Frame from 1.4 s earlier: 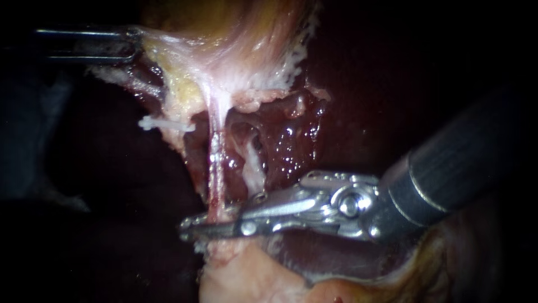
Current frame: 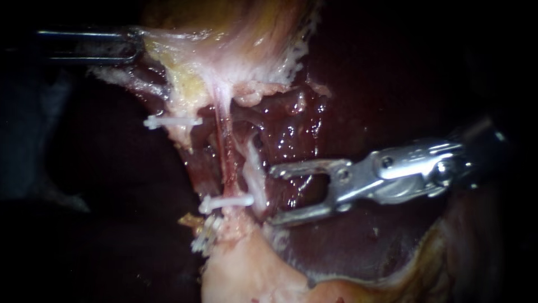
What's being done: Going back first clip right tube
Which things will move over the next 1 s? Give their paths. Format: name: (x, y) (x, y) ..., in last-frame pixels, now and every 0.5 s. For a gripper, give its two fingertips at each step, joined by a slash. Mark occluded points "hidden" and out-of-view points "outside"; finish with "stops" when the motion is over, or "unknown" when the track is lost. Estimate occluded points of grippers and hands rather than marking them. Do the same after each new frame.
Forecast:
yellowish gallbladder: (225, 47) (225, 47) (242, 51)
left gripper: (143, 49)/(141, 40) (143, 50)/(141, 41) (169, 60)/(166, 51)
right gripper: (271, 171)/(268, 221) (316, 151)/(314, 204) (317, 150)/(316, 203)

